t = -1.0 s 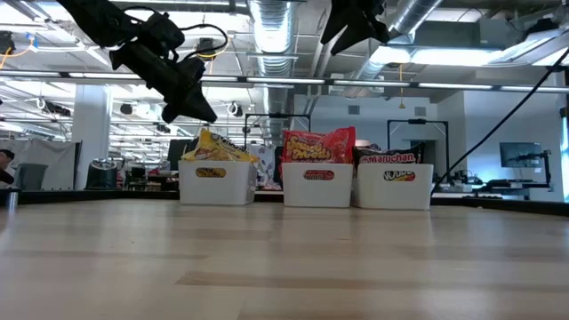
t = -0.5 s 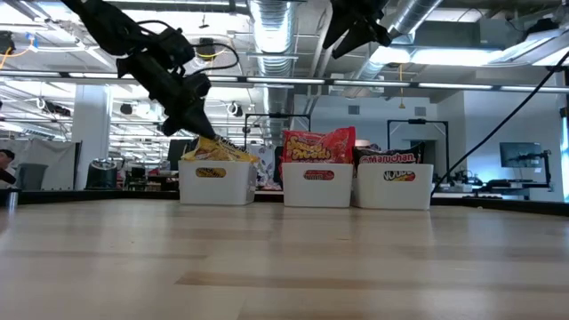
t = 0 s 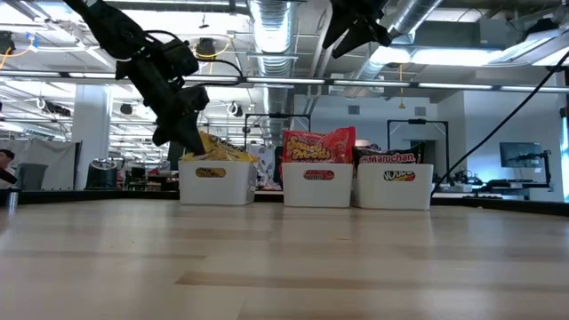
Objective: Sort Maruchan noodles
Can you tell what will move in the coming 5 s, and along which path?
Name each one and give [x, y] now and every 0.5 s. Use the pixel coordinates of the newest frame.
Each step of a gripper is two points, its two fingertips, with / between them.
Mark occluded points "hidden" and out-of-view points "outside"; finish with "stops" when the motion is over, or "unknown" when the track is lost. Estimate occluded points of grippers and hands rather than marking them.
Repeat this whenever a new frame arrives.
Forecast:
robot's left gripper: [203, 151]/[203, 151] [201, 173]/[201, 173] [204, 145]/[204, 145] [215, 75]/[215, 75] [188, 73]/[188, 73] [155, 79]/[155, 79] [148, 96]/[148, 96] [154, 113]/[154, 113] stops
robot's right gripper: [322, 48]/[333, 58] [322, 48]/[333, 58] [322, 48]/[333, 58] [324, 49]/[333, 58] [337, 69]/[347, 76] [333, 68]/[344, 76] [331, 67]/[342, 74] [339, 54]/[348, 62] [390, 5]/[394, 17] [428, 50]/[430, 63] [441, 65]/[437, 82]

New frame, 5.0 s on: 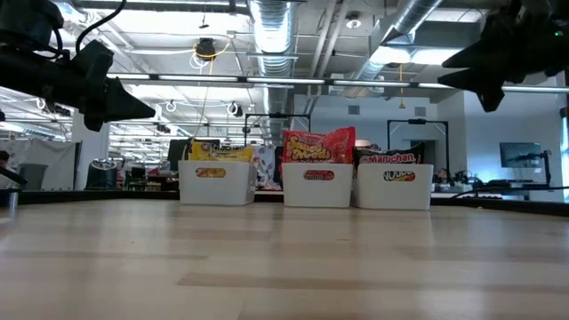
robot's right gripper: [441, 65]/[437, 82] [443, 79]/[438, 98] [455, 74]/[444, 94] stops

